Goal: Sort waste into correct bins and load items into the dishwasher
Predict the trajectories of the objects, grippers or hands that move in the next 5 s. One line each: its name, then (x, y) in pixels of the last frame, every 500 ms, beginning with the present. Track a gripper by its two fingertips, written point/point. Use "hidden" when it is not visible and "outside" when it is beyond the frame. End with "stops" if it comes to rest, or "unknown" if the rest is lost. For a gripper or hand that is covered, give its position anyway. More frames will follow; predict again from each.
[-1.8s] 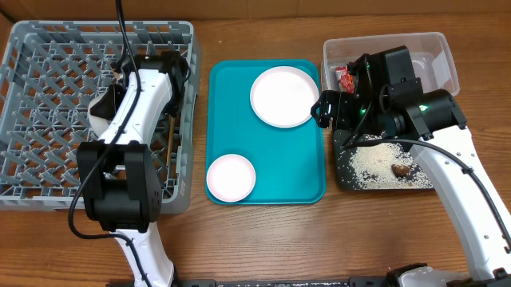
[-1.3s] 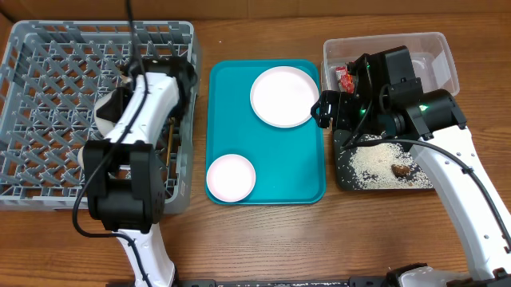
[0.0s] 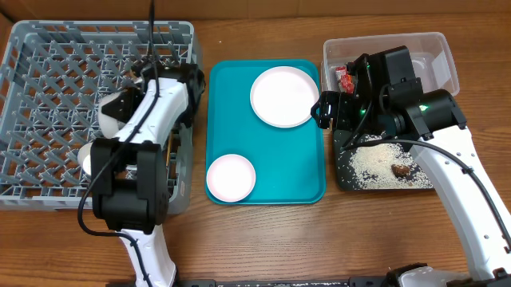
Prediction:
grey-white bowl: (118, 116) (131, 121) (141, 124) (148, 128) stops
small pink bowl: (231, 178) (231, 178) (231, 178) (231, 178) (231, 178) (231, 178) hidden hidden hidden (63, 106) (66, 113)
robot's left gripper: (105, 111)/(105, 111) (118, 118)/(130, 124) (141, 103)/(158, 103) (165, 88)/(200, 88) (206, 128)/(253, 140) (207, 173)/(233, 172) (217, 176)/(217, 176) (167, 130)/(167, 130) (75, 109)/(75, 109) (52, 111)/(52, 111) (55, 109)/(55, 109)

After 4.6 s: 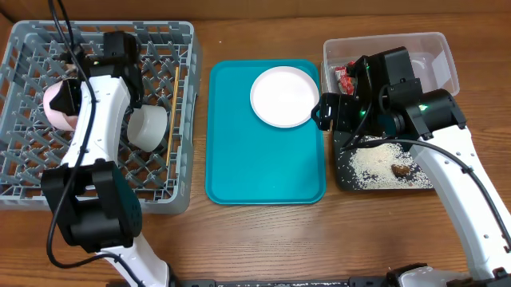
small pink bowl: (63, 106) (66, 113) (62, 115) (77, 116) (98, 120) (104, 121) (104, 120) (104, 120) (104, 120) hidden (104, 120)
pink plate: (284, 96) (284, 96) (284, 96) (284, 96) (284, 96) (284, 96) (284, 96) (284, 101) (259, 108) (168, 68) hidden
robot's left gripper: (51, 107)/(51, 107) (53, 109)/(53, 109) (50, 112)/(51, 112) (64, 110)/(64, 110) (97, 98)/(115, 107) (134, 68)/(181, 76) (231, 99)/(261, 97) (251, 121)/(271, 116) (236, 108)/(237, 108) (72, 88)/(72, 88) outside

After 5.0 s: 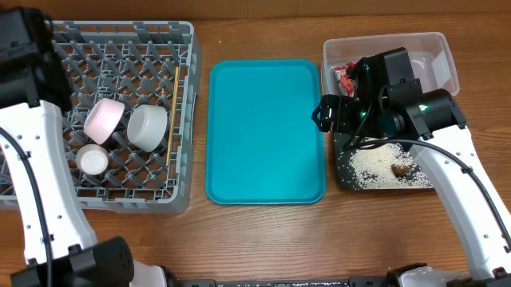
pink plate: hidden hidden (34, 105) (47, 104) (60, 103) (66, 103) (52, 108) stops
robot's left gripper: outside outside outside outside (18, 90)/(18, 90) (55, 81)/(61, 83) (67, 70)/(114, 86) (92, 103)/(155, 111) (110, 121)/(171, 123) (120, 113)/(179, 116) (134, 105)/(189, 108)
robot's right gripper: (315, 118)/(348, 121) (314, 116)/(348, 120) (314, 115)/(348, 118) (314, 114)/(347, 118) (313, 111)/(347, 114) (314, 110)/(347, 114) (315, 111)/(348, 115) (317, 105)/(351, 107) (334, 98)/(378, 92) (347, 111)/(394, 103) (358, 136)/(406, 120)

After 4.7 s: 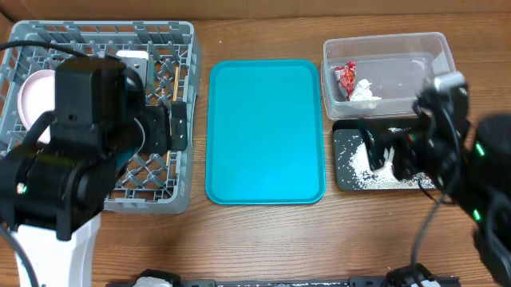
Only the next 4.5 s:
robot's left gripper: (124, 110)/(182, 113) (139, 103)/(192, 107) (151, 101)/(200, 105) (159, 102)/(205, 105) (159, 102)/(206, 106) (134, 61)/(191, 66) (96, 129)/(151, 123) (121, 166)/(168, 161) (136, 170)/(179, 167) (137, 170)/(180, 167)
robot's right gripper: (361, 122)/(413, 105) (355, 151)/(401, 135) (351, 169)/(394, 155) (347, 172)/(389, 158) stops

